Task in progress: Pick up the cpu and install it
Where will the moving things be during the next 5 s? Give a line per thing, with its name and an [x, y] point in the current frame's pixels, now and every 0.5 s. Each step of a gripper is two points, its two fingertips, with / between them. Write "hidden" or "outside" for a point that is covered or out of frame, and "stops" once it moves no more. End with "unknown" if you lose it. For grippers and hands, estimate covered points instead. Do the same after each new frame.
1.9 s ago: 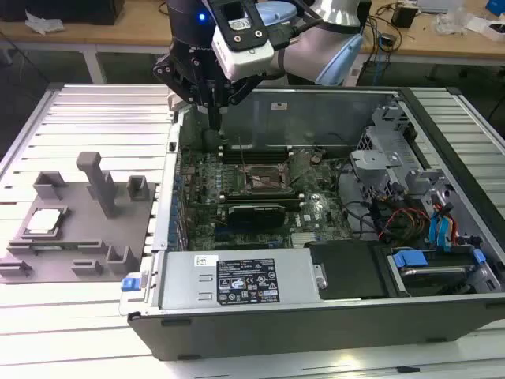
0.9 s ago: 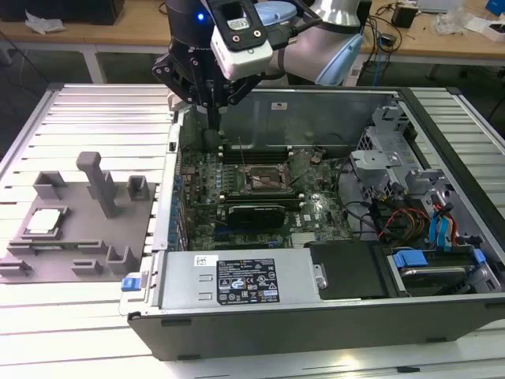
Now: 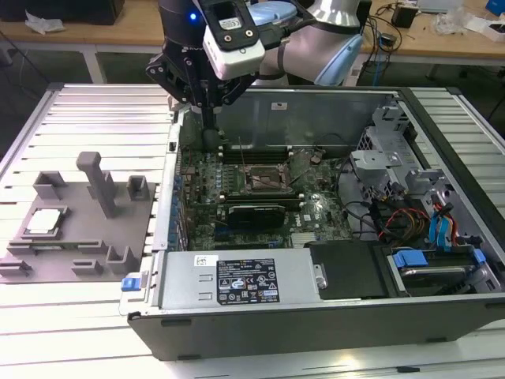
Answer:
gripper: [211, 130]/[211, 130] [207, 130]/[207, 130] [204, 130]/[203, 130] [199, 130]/[198, 130] [193, 130]/[193, 130] [189, 130]/[189, 130] [185, 130]/[185, 130] [180, 130]/[180, 130] [176, 130]/[175, 130] [169, 131]/[169, 131] [161, 131]/[161, 131]

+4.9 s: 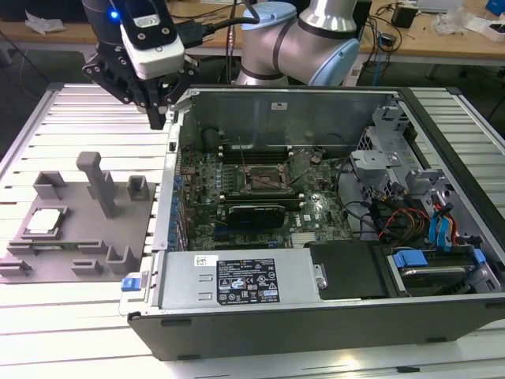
gripper: [163, 131]/[163, 131] [156, 131]/[156, 131] [148, 131]/[148, 131] [141, 131]/[140, 131] [130, 131]/[129, 131] [121, 131]/[121, 131] [113, 132]/[112, 132] [104, 132]/[104, 132] [96, 132]/[95, 132] [89, 132]/[89, 132] [73, 132]/[73, 132]

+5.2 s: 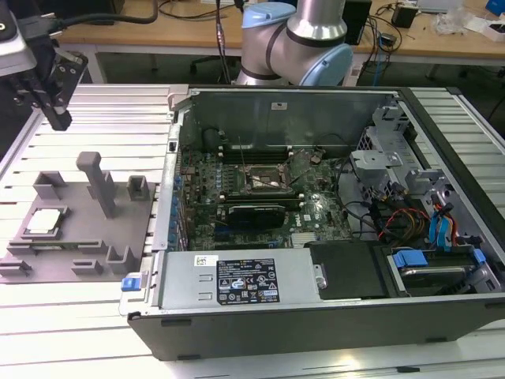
gripper: [69, 133]/[69, 133] [60, 134]/[60, 134] [52, 135]/[51, 135] [44, 136]/[43, 136] [37, 137]/[36, 137] [28, 139]/[27, 139] [25, 146]/[25, 146] [27, 153]/[27, 153] [30, 158]/[30, 158] [33, 163]/[32, 163] [34, 167]/[34, 167]

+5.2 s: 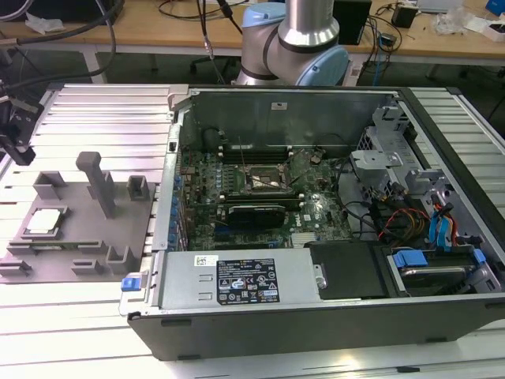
gripper: [34, 167]/[34, 167] [34, 167]/[34, 167] [35, 167]/[34, 167] [36, 169]/[35, 169] [37, 172]/[36, 172] [36, 176]/[36, 176] [37, 179]/[36, 179] [39, 184]/[38, 184] [41, 189]/[41, 189] [43, 194]/[42, 194] [43, 199]/[43, 199]

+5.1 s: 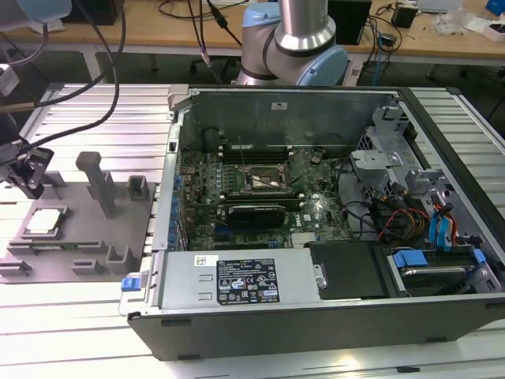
gripper: [44, 200]/[43, 200] [44, 205]/[44, 205] [44, 211]/[44, 211] [46, 216]/[45, 216] [45, 219]/[45, 219] [45, 219]/[45, 219] [50, 219]/[40, 219] [58, 219]/[30, 218] [61, 220]/[28, 219] [64, 223]/[32, 223] [67, 224]/[35, 223]

